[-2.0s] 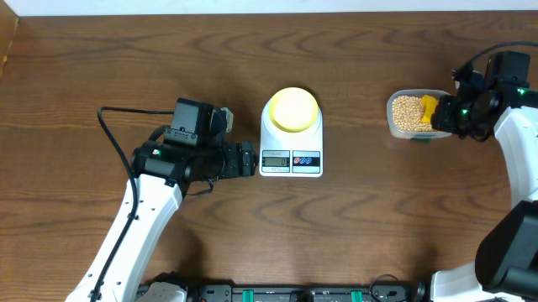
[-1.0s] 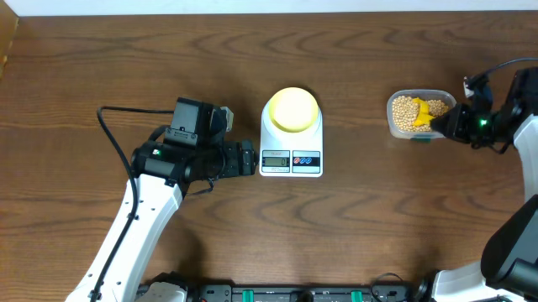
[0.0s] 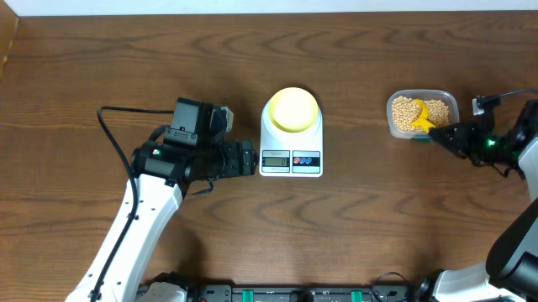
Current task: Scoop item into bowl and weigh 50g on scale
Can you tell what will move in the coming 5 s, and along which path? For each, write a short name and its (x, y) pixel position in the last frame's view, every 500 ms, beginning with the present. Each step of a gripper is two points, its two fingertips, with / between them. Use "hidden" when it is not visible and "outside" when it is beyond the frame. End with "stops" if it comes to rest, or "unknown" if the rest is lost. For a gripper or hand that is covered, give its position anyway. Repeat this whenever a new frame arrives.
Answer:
yellow measuring scoop: (419, 115) (425, 110) (431, 105) (423, 101) (404, 96) (385, 92) (358, 90) (327, 89) (298, 87) (298, 94) (297, 100)
robot's right gripper: (432, 132)/(432, 132) (440, 129)/(440, 129) (453, 126)/(453, 126) (458, 123)/(458, 123) (457, 118)/(457, 118) (414, 113)/(414, 113) (377, 99)/(377, 99) (340, 97)/(340, 97) (323, 101)/(323, 101) (321, 110)/(321, 110) (318, 114)/(318, 114)

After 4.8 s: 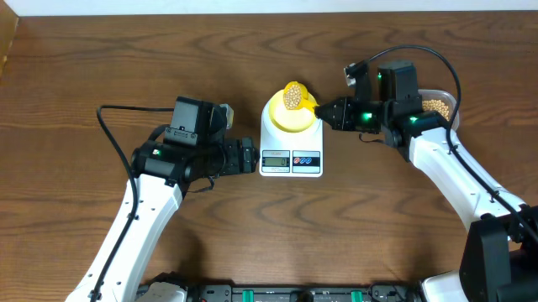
yellow measuring scoop: (298, 97) (295, 103) (299, 96) (299, 95) (298, 93) (298, 89) (296, 86) (293, 86) (292, 86) (294, 86) (307, 81)
robot's left gripper: (224, 156)/(258, 154) (224, 156)/(258, 153) (224, 156)/(258, 153) (221, 155)/(256, 153) (221, 156)/(255, 154) (231, 160)/(263, 168) (228, 160)/(260, 172) (229, 160)/(262, 176) (229, 159)/(261, 174) (234, 156)/(266, 170) (236, 157)/(268, 171)
robot's right gripper: (318, 111)/(318, 111) (313, 114)/(313, 114) (316, 110)/(316, 110) (320, 109)/(320, 109) (313, 113)/(313, 113) (314, 107)/(314, 107) (313, 106)/(313, 106) (310, 106)/(310, 106) (309, 106)/(309, 106) (309, 105)/(309, 105) (318, 103)/(318, 103)

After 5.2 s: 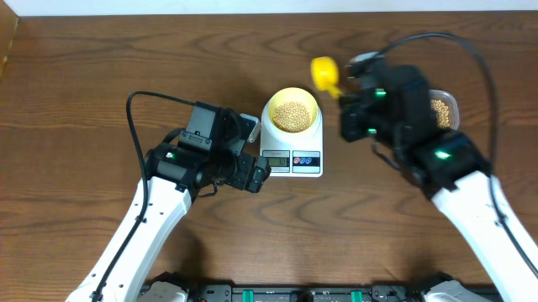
yellow measuring scoop: (327, 76) (437, 88) (445, 93) (444, 96) (450, 101) (444, 108) (436, 115) (429, 112) (421, 112) (415, 113) (417, 116)
robot's right gripper: (350, 100)/(350, 100) (443, 109)/(443, 109) (448, 112)/(448, 112) (447, 115)/(447, 115) (452, 120)/(452, 120) (454, 118)/(454, 118) (441, 127)/(441, 127) (440, 119)/(440, 119) (427, 122)/(427, 122) (427, 123)/(427, 123) (431, 130)/(431, 130)

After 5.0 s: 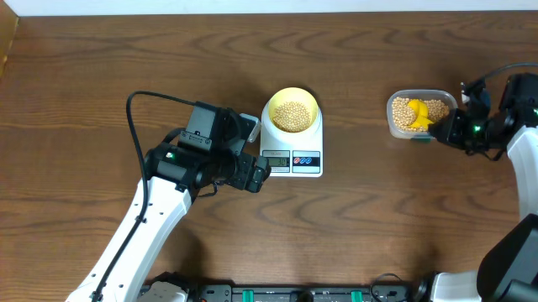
yellow measuring scoop: (418, 116) (413, 116) (413, 116) (414, 117) (413, 115) (414, 113) (420, 112) (423, 109) (416, 104) (388, 101) (355, 97)
robot's right gripper: (431, 130)/(431, 130) (422, 132)/(422, 132) (424, 134)/(424, 134) (426, 136)/(426, 136) (425, 131)/(425, 131) (434, 132)/(434, 132) (443, 134)/(443, 134) (441, 131)/(441, 131) (439, 126)/(439, 126) (405, 121)/(405, 121) (368, 109)/(368, 109)

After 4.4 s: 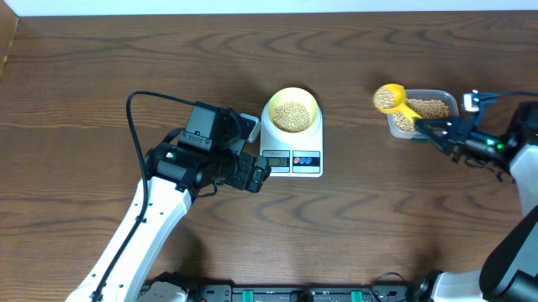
yellow measuring scoop: (394, 102) (362, 98) (330, 94) (309, 91) (301, 96) (300, 99) (300, 99) (300, 97) (302, 96) (300, 96) (298, 100)
robot's right gripper: (414, 123)/(414, 123) (374, 111)/(374, 111) (343, 108)/(343, 108) (331, 110)/(331, 110) (324, 115)/(324, 115) (325, 120)/(325, 120) (324, 109)/(324, 109) (323, 114)/(323, 114) (326, 113)/(326, 113) (323, 115)/(323, 115) (320, 117)/(320, 117)

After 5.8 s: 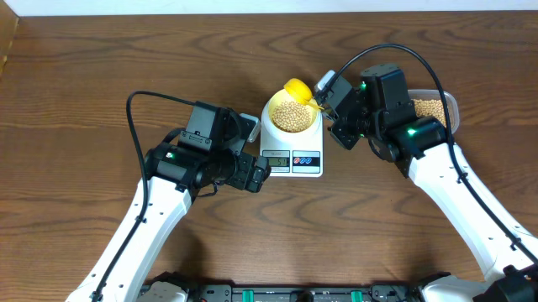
yellow measuring scoop: (301, 93) (303, 84) (328, 70) (301, 80) (295, 94) (298, 102) (300, 104) (293, 112) (286, 117) (287, 115) (296, 108)
robot's right gripper: (325, 112)/(325, 112) (328, 103)/(328, 103) (348, 92)/(348, 92) (324, 101)/(324, 101) (318, 112)/(318, 112) (317, 119)/(317, 119) (319, 120)/(319, 120) (312, 129)/(312, 129) (305, 133)/(305, 133) (304, 133)/(304, 133) (317, 119)/(317, 119)

